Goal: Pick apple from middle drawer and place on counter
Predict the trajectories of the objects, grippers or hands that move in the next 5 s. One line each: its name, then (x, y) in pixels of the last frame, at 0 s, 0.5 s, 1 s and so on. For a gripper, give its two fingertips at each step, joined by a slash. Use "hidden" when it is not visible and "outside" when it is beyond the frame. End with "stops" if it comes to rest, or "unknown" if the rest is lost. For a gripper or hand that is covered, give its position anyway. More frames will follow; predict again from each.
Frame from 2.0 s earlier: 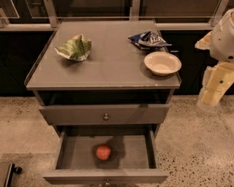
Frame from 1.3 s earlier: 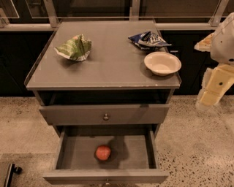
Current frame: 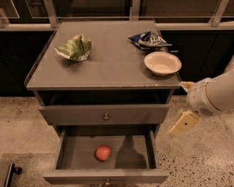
robot gripper: (169, 134)/(180, 84) (163, 143)/(176, 93) (146, 164)/(162, 119) (138, 170)/(153, 127) (129, 174)/(146, 132) (120, 176)/(139, 137) (117, 172)/(139, 135) (113, 172)/(134, 137) (102, 168)/(122, 136) (102, 168)/(121, 135) (102, 167)/(120, 134)

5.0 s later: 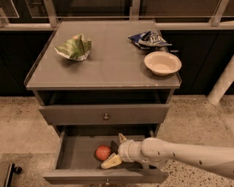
robot gripper: (102, 167)/(120, 134) (101, 165)/(119, 133) (101, 164)/(118, 132) (99, 163)/(116, 132) (95, 162)/(113, 132) (93, 162)/(111, 132) (92, 164)/(109, 133) (93, 165)/(110, 135) (93, 165)/(109, 137) (94, 163)/(109, 138) (94, 161)/(107, 140)

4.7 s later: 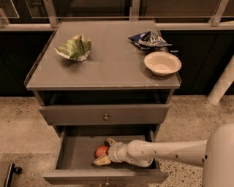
red apple: (103, 153) (103, 153) (103, 153) (104, 152) (108, 150) (115, 149) (118, 148) (118, 144) (115, 135) (112, 128) (110, 129)
robot gripper: (94, 163)/(108, 139) (95, 161)/(106, 141) (95, 159)/(105, 142) (97, 157)/(104, 143) (101, 155)/(107, 140) (108, 156)/(114, 139) (111, 155)/(116, 137) (111, 154)/(116, 133) (107, 148)/(110, 123) (103, 142)/(105, 115) (101, 144)/(103, 116)

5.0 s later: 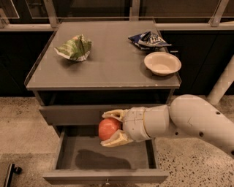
red apple: (110, 129) (105, 116) (101, 98) (98, 80) (95, 65) (95, 61) (97, 62) (99, 64) (99, 64) (100, 65) (102, 69)
robot gripper: (101, 144)/(103, 116) (99, 130)/(96, 103) (97, 111)/(92, 85) (95, 92)/(89, 67) (91, 77)/(86, 53) (90, 72)/(87, 49) (91, 72)/(90, 50) (93, 74)/(92, 53) (93, 74)/(92, 53) (95, 77)/(94, 49) (100, 85)/(97, 38)

